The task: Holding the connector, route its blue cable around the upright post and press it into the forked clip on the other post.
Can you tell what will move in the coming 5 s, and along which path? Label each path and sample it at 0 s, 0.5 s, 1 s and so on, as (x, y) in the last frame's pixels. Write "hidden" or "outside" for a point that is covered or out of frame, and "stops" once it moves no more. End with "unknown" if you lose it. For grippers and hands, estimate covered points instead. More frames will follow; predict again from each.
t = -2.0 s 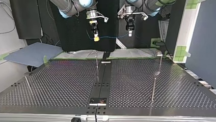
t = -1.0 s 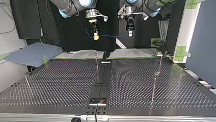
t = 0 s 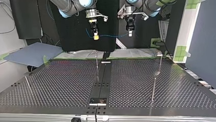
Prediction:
blue cable with connector: (118, 36) (119, 40) (122, 47) (125, 53) (130, 59) (135, 67) (139, 76) (144, 85) (149, 89) (149, 89) (143, 87)
robot's left gripper: (130, 35) (132, 40) (137, 46) (145, 54) (153, 60) (166, 69) (175, 80) (183, 93) (193, 105) (187, 102) (175, 97)
robot's right gripper: (96, 37) (97, 39) (96, 46) (96, 53) (95, 61) (96, 67) (100, 74) (101, 79) (104, 80) (105, 79) (102, 78)

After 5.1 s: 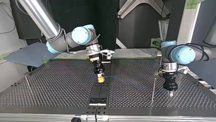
blue cable with connector: (142, 87) (137, 85) (134, 82) (130, 78) (124, 75) (123, 68) (124, 66) (125, 62) (124, 66) (122, 65) (124, 62)
robot's left gripper: (172, 95) (165, 92) (160, 90) (160, 88) (160, 88) stops
robot's right gripper: (102, 78) (101, 72) (99, 66) (94, 62) (83, 58) (77, 49) (80, 40) (81, 37) (83, 38) (80, 36) (79, 38)

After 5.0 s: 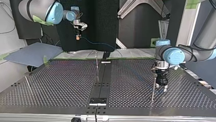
blue cable with connector: (124, 62) (125, 60) stops
robot's left gripper: (162, 88) (163, 89) (163, 88) (165, 88) (167, 90) (167, 90) (167, 86) (166, 83) (168, 83) (165, 82) (170, 75)
robot's right gripper: (79, 38) (77, 40) (74, 43) (72, 48) stops

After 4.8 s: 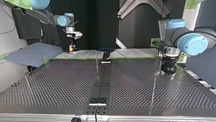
robot's left gripper: (168, 76) (173, 78) (177, 82) (165, 81) (164, 79) (164, 78) (164, 76) (166, 75) (165, 75) (167, 73) (169, 72)

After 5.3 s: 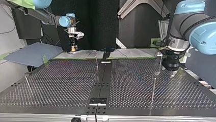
robot's left gripper: (169, 72) (170, 76) (161, 71) (148, 66) (137, 65) (135, 67) (141, 71) (140, 75) (143, 79) stops

